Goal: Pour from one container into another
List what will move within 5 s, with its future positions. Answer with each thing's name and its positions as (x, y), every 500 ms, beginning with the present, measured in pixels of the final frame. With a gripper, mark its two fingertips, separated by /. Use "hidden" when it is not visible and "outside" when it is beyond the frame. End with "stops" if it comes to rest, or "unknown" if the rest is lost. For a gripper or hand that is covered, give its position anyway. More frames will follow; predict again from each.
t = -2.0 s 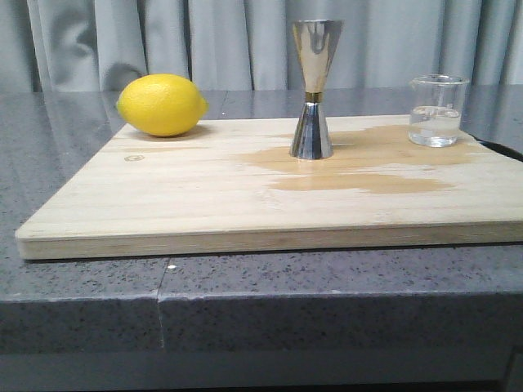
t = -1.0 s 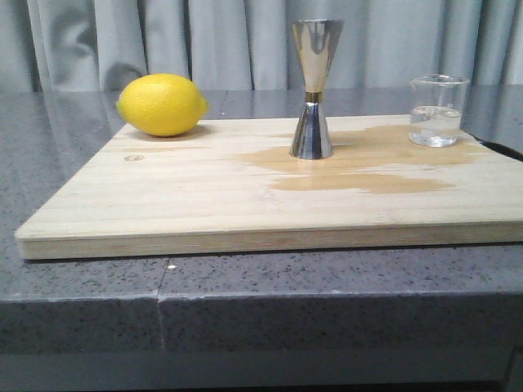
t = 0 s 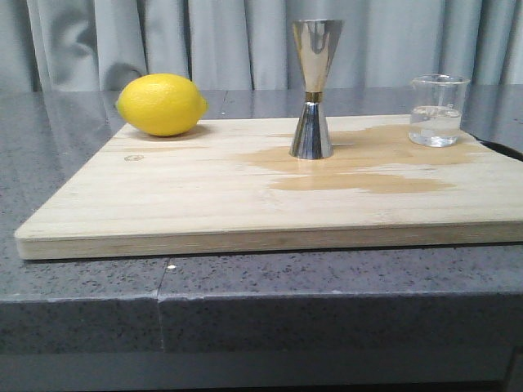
steel double-cone jigger: (315, 90) (315, 90) (315, 90) (315, 90) (315, 90) (315, 90) (315, 90) (315, 90) (315, 90) (315, 90) (304, 70)
robot's left gripper: outside outside outside outside outside outside outside (246, 41)/(271, 40) (321, 55)/(349, 56) (329, 65)/(352, 67) (333, 64)/(348, 65)

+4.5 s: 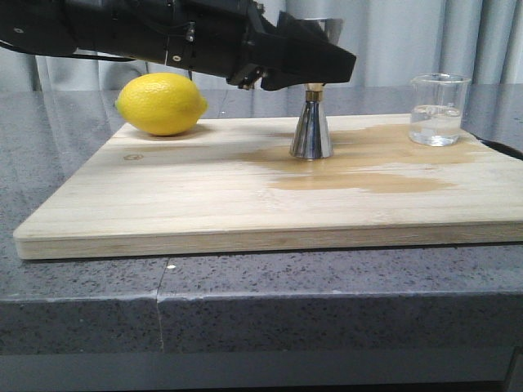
steel double-cone jigger: (315, 90) (304, 70) (294, 51) (290, 38) (295, 33) (300, 29) stops
small clear glass beaker: (438, 111) (438, 111) (438, 111) (436, 111) (430, 111) (425, 110) (444, 55) hidden hidden hidden hidden
robot's left gripper: (329, 65)/(352, 67) (333, 64)/(348, 65) (345, 6)/outside (322, 4)/(331, 1) outside stops
robot's right gripper: outside outside (477, 55)/outside (410, 94)/(474, 94) (380, 113)/(437, 112) (388, 116)/(423, 116) (403, 76)/(440, 77) outside outside outside outside

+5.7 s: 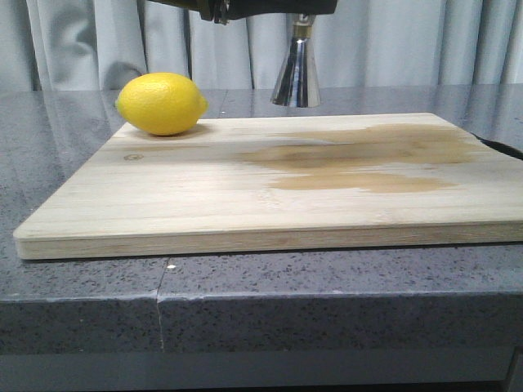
small clear glass beaker: hidden hidden hidden hidden hidden hidden hidden (495, 2) (451, 54) (427, 87) (424, 96)
robot's right gripper: outside outside outside outside outside outside outside outside (416, 64)/(455, 66) (393, 96)/(430, 93) (391, 101)/(427, 98)

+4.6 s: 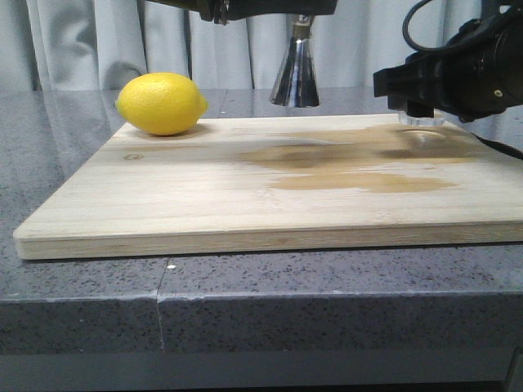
steel double-cone jigger: (302, 28) (302, 28) (302, 28) (302, 28) (302, 28) (302, 28) (306, 20) (305, 27) (294, 57) (291, 81) (290, 90)
small clear glass beaker: (424, 92) (424, 97) (423, 102) stops
robot's left gripper: outside outside outside outside outside outside outside (335, 9)/(345, 5) (320, 25)/(329, 26) (317, 58)/(326, 60) (317, 68)/(325, 71)
robot's right gripper: (392, 102)/(428, 99) (392, 101)/(428, 97) (390, 112)/(426, 107) (381, 118)/(433, 111) (413, 77)/(474, 68) outside outside stops

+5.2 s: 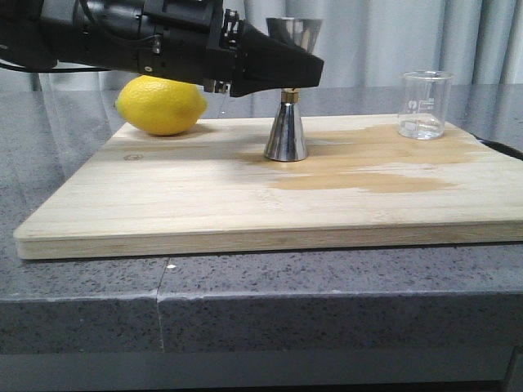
robot's left gripper: (317, 70)/(325, 73) (276, 88)/(291, 97) outside outside stops

